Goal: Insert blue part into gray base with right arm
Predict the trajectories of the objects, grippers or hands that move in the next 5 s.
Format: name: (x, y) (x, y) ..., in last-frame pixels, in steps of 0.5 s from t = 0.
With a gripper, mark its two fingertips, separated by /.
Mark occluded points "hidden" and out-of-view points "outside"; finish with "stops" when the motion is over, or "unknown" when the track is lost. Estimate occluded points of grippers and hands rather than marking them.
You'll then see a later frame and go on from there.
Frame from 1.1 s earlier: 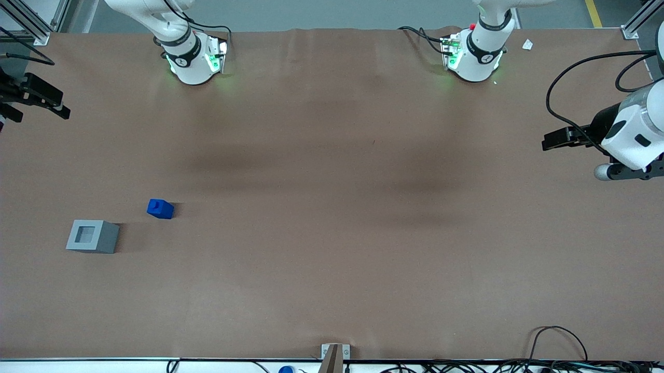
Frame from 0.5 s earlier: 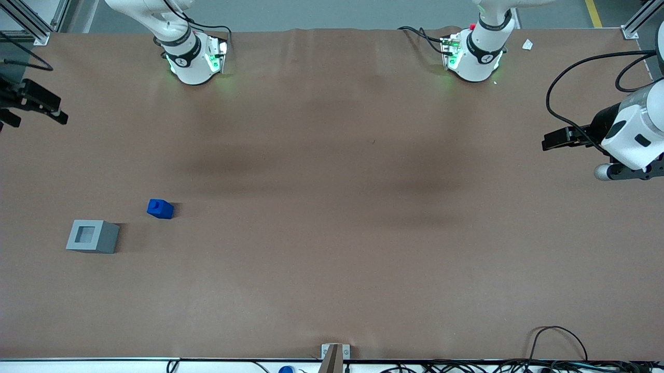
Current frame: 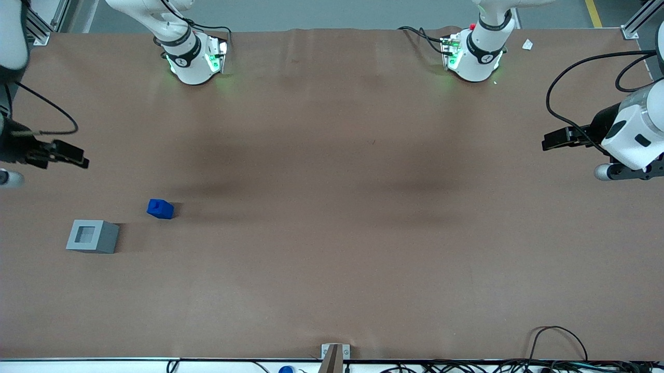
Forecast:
blue part: (160, 209) (160, 209) (160, 209) (160, 209) (160, 209) (160, 209) (144, 212) (110, 217) (77, 222) (72, 225) (72, 227)
left gripper: (89, 161)/(87, 168) (121, 190)/(120, 197) (143, 204)/(142, 210) (156, 207)/(155, 213) (165, 207)/(164, 213) (169, 206)/(168, 212) (153, 209)/(151, 214) (117, 214)/(116, 219) (82, 219)/(80, 225) (77, 222)/(75, 228) (77, 225)/(76, 231)

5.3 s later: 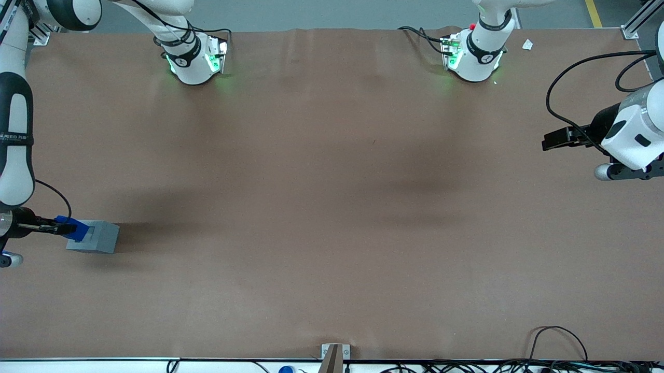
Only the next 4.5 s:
left gripper: (77, 226)/(76, 232) (78, 227)/(77, 233) (81, 227)/(80, 233) (84, 226)/(83, 232) (87, 226)/(86, 232) (88, 226)/(87, 234) (84, 228)/(83, 234) (80, 198)/(79, 205) (81, 158)/(79, 166) (82, 119)/(80, 127)

